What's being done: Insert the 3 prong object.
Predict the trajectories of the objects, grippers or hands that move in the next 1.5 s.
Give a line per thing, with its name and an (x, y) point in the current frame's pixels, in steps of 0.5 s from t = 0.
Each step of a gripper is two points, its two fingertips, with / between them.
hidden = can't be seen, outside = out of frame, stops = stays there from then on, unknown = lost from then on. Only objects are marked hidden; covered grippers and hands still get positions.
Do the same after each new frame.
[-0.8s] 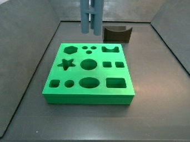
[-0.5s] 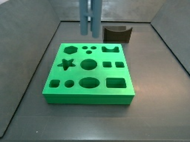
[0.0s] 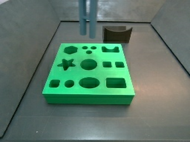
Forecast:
blue three-prong peg: (88, 7) (80, 18) (85, 22) (89, 24)
robot gripper: outside (67, 6)/(91, 12) (74, 11)/(94, 16) (80, 14)/(97, 20)

